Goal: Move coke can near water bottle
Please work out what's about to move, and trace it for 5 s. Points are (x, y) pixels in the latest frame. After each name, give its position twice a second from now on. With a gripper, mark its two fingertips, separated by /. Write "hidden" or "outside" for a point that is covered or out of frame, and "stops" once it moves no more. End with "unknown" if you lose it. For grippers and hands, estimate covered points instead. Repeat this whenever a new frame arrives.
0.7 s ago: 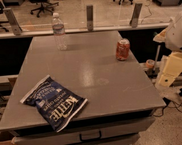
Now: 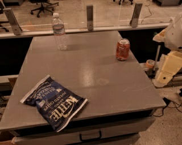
red coke can: (123, 50) (123, 50) (123, 50) (123, 50) (123, 50) (122, 49) (123, 48) (128, 41) (123, 34) (112, 29) (98, 26)
robot gripper with yellow fingers: (156, 84)/(154, 39) (149, 74)/(149, 37) (141, 67)/(144, 38) (134, 64)/(139, 40) (124, 61)/(131, 41) (116, 57)/(123, 43) (117, 51)/(120, 42) (121, 44)/(124, 35) (116, 37)/(120, 28) (104, 31)/(109, 23) (90, 27)/(95, 21)

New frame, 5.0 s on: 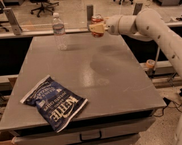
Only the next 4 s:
red coke can: (98, 26) (87, 31) (81, 35) (77, 38) (74, 39) (72, 41) stops
robot gripper with yellow fingers: (90, 27)/(95, 21) (80, 32)/(84, 26) (74, 36)/(78, 29) (70, 38)/(75, 32) (67, 40)/(72, 34) (64, 43)/(71, 34) (69, 45)/(81, 31) (85, 42)/(102, 25) (114, 31)/(137, 10)

